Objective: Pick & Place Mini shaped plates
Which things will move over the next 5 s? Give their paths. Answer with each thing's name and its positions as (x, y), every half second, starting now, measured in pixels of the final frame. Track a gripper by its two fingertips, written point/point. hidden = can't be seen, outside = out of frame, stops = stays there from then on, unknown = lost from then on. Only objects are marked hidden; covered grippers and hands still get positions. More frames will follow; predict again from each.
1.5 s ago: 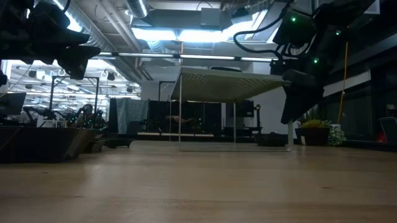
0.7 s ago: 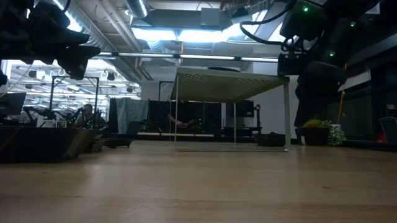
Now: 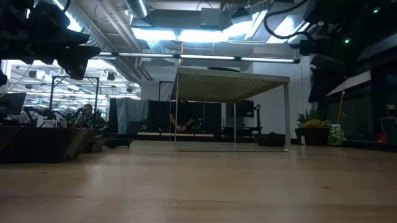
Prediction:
black angular mini plate: (271, 140) (271, 140) (271, 140) (271, 140) (271, 140) (271, 140) (276, 140) (284, 130) (282, 104) (273, 69) (265, 34)
robot's right gripper: (311, 103)/(315, 101) (300, 96)/(306, 93) (293, 106)/(286, 101) (288, 120)/(279, 114) (284, 133)/(278, 129) (282, 139)/(276, 135) (282, 138)/(282, 138) (287, 130)/(287, 130) (288, 106)/(288, 106) (283, 76)/(283, 76) (268, 37)/(268, 37)

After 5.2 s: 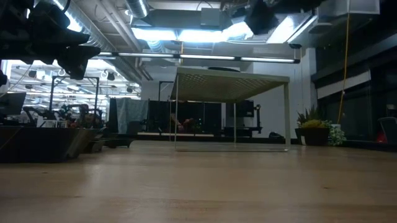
black angular mini plate: (261, 20) (241, 13) (221, 6) (204, 1) (200, 3) (202, 14) stops
robot's left gripper: (99, 50)/(89, 40) (102, 46)/(94, 34) (99, 11)/outside outside outside outside outside outside outside outside outside
robot's right gripper: (265, 14)/(265, 14) outside outside outside outside outside outside outside (216, 3)/(216, 3) outside outside

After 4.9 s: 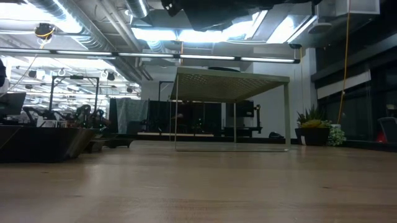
black angular mini plate: (206, 14) (203, 11) (201, 8) (198, 4) (192, 15) (188, 21) (195, 38) (196, 60) (195, 64) hidden hidden
robot's left gripper: outside outside outside outside outside (193, 18)/(193, 18) (204, 37)/(204, 37) (206, 60)/(206, 60) (203, 63)/(203, 63) (200, 71)/(200, 71) (196, 71)/(201, 71)
robot's right gripper: outside outside outside outside outside (250, 18)/(250, 25) (253, 28)/(256, 36) (253, 29)/(256, 37) (255, 32)/(259, 40) stops

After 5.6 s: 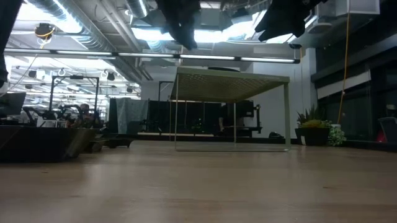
black leaf-shaped mini plate: (98, 140) (98, 140) (98, 140) (98, 140) (98, 140) (98, 140) (98, 140) (98, 140) (99, 137) (100, 131) (101, 125)
robot's left gripper: (191, 49)/(195, 48) (160, 27)/(162, 25) (131, 38)/(133, 36) (108, 60)/(105, 60) (91, 95)/(87, 98) (98, 115)/(94, 119) (101, 126)/(98, 131) (99, 136)/(96, 140) (100, 139)/(100, 139) (107, 125)/(107, 125) (102, 121)/(102, 121)
robot's right gripper: (255, 32)/(259, 40) (253, 27)/(257, 37) (253, 18)/(254, 31) (266, 9)/(259, 23) (279, 27)/(273, 40) (285, 43)/(280, 52) (280, 48)/(276, 54) (279, 49)/(276, 54) (279, 49)/(276, 54) (279, 48)/(276, 54) (276, 46)/(274, 52)

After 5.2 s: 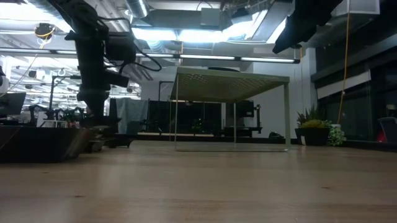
black leaf-shaped mini plate: (102, 122) (128, 81) (165, 35) (199, 23) (220, 30) (219, 50) (222, 60) (222, 67) stops
robot's left gripper: (102, 120)/(102, 120) (132, 76)/(133, 76) (164, 22)/(164, 22) (204, 6)/(204, 6) (226, 18)/(226, 18) (225, 35)/(226, 35) (229, 46)/(229, 46) (226, 47)/(232, 43) (229, 17)/(235, 11) (152, 21)/(155, 17) (93, 66)/(93, 67)
robot's right gripper: (276, 46)/(274, 52) (276, 46)/(274, 52) (261, 27)/(260, 38) (254, 18)/(254, 30) (264, 28)/(261, 38) (300, 52)/(288, 58) (301, 51)/(288, 58) (303, 50)/(289, 58) (303, 51)/(289, 58) (303, 51)/(289, 57) (299, 47)/(286, 55)

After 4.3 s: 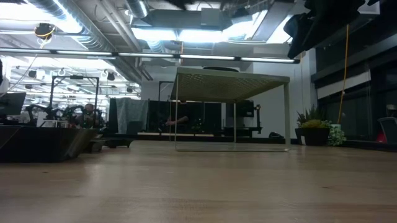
black rounded mini plate: (79, 146) (79, 146) (79, 146) (79, 146) (79, 146) (79, 146) (79, 146) (79, 146) (81, 139) (84, 125) (91, 104)
robot's left gripper: (184, 11)/(188, 6) (111, 49)/(112, 48) (73, 87)/(74, 90) (72, 104)/(71, 108) (65, 114)/(62, 118) (75, 130)/(73, 134) (66, 136)/(63, 140) (69, 140)/(69, 140) (75, 137)/(75, 137) (82, 121)/(82, 121) (80, 105)/(80, 105)
robot's right gripper: (303, 51)/(289, 57) (302, 50)/(289, 57) (297, 45)/(284, 53) (293, 42)/(281, 50) (288, 37)/(277, 46) stops

